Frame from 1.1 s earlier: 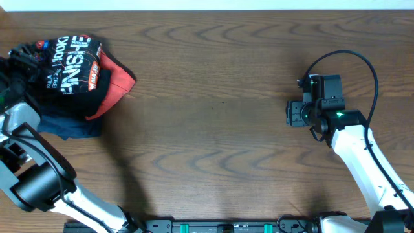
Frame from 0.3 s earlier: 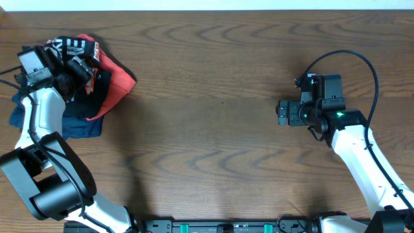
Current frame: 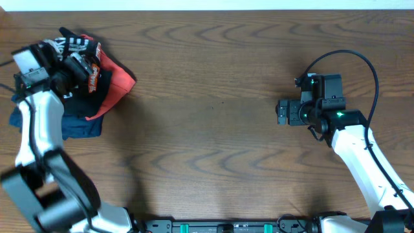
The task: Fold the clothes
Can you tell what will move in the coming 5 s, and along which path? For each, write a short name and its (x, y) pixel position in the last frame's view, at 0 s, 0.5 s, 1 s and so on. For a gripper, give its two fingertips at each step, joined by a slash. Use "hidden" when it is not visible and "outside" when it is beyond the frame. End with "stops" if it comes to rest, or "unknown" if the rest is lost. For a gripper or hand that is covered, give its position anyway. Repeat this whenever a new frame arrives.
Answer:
robot's left gripper: (68, 72)/(87, 59) (107, 78)/(138, 71) (90, 106)/(129, 100) (80, 123)/(122, 118) (79, 124)/(122, 118) (79, 124)/(122, 118) (79, 124)/(122, 118) (79, 124)/(122, 118) (80, 124)/(122, 118) (80, 124)/(122, 118) (82, 131)/(124, 126)
robot's right gripper: (278, 108)/(308, 106) (279, 82)/(309, 81) (312, 92)/(349, 98) (333, 108)/(374, 118) (328, 130)/(368, 139) (327, 140)/(367, 148) (333, 136)/(371, 146) (321, 124)/(358, 130) (312, 128)/(348, 131) stops

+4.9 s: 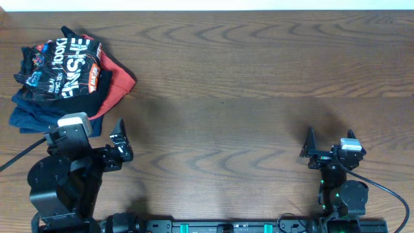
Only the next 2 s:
robot's left gripper: (80, 124)/(122, 119) (100, 149)/(137, 145) (106, 132)/(140, 130) stops

